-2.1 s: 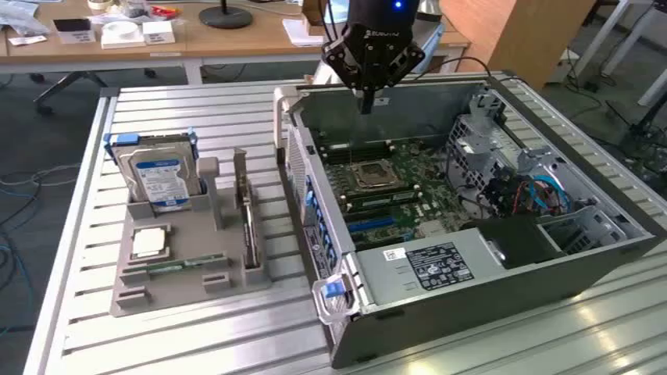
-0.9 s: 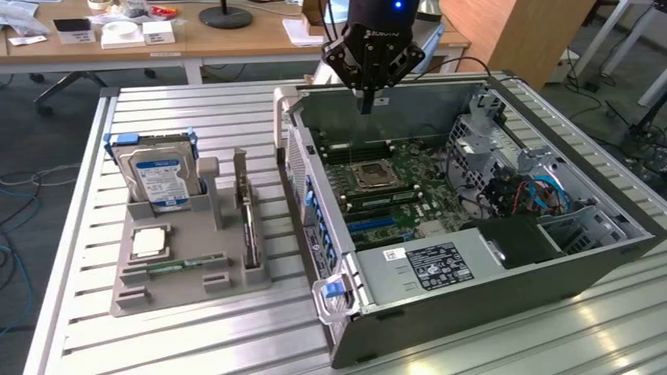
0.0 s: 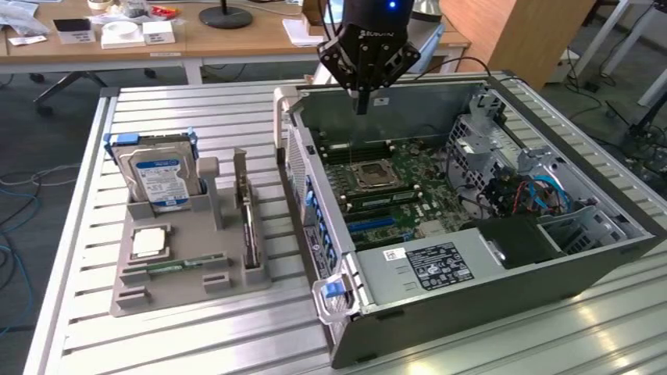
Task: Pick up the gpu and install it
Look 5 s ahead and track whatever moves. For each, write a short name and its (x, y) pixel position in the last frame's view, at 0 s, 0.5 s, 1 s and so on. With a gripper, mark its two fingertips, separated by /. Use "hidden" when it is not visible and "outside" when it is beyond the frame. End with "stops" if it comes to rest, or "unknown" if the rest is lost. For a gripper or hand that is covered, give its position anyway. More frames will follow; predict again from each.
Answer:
gripper: (359, 110)/(359, 110) (355, 111)/(354, 111) (351, 111)/(350, 111) (346, 111)/(346, 111) (342, 112)/(342, 112) (340, 112)/(339, 112) (338, 112)/(338, 112) (338, 112)/(338, 112) (338, 112)/(337, 112) (334, 113)/(334, 113) (330, 113)/(330, 113)

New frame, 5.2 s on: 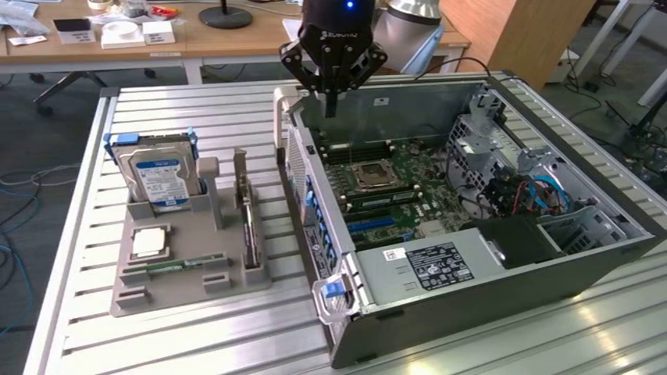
gripper: (328, 113)/(328, 113) (323, 114)/(322, 114) (315, 114)/(315, 114) (308, 115)/(308, 115) (301, 116)/(300, 116) (295, 116)/(295, 116) (294, 116)/(294, 116) (294, 116)/(293, 116) (294, 116)/(293, 116) (290, 117)/(289, 117) (285, 117)/(285, 117)

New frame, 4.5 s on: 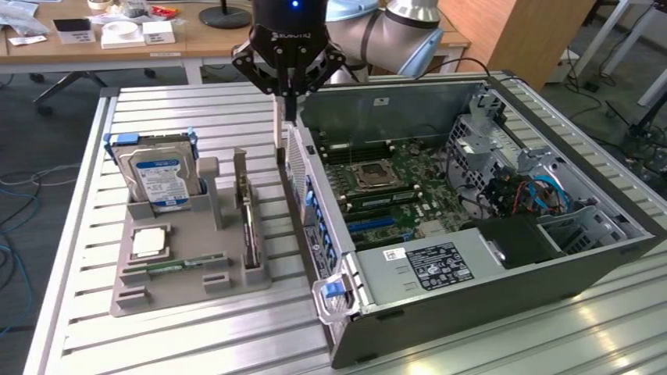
gripper: (290, 117)/(289, 117) (285, 117)/(285, 117) (283, 117)/(283, 117) (283, 117)/(283, 117) (279, 118)/(279, 118) (276, 118)/(275, 118) stops

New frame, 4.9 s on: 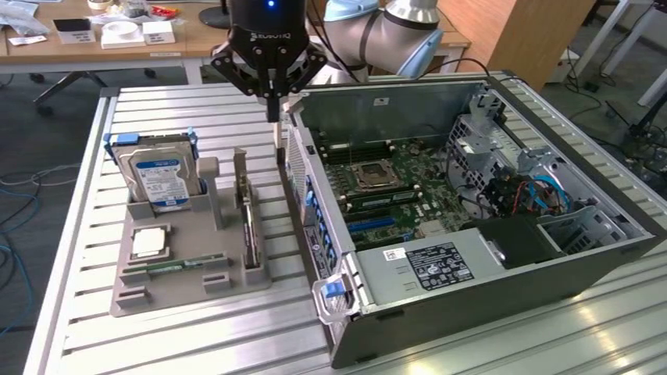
gripper: (273, 118)/(273, 118) (269, 119)/(269, 119) (265, 119)/(265, 119) (262, 120)/(261, 120) (261, 120)/(261, 120) (261, 120)/(260, 120) (259, 120)/(259, 120) stops

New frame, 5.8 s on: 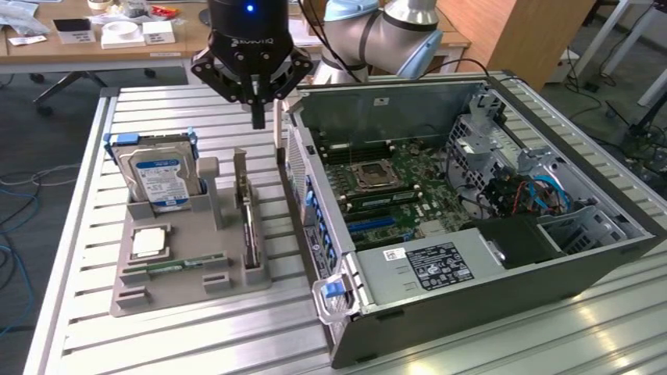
gripper: (258, 125)/(258, 125) (257, 125)/(257, 125) (256, 127)/(256, 127) (256, 129)/(256, 129) (255, 132)/(255, 132) (252, 135)/(251, 135) (247, 138)/(246, 138) (244, 144)/(244, 144) stops

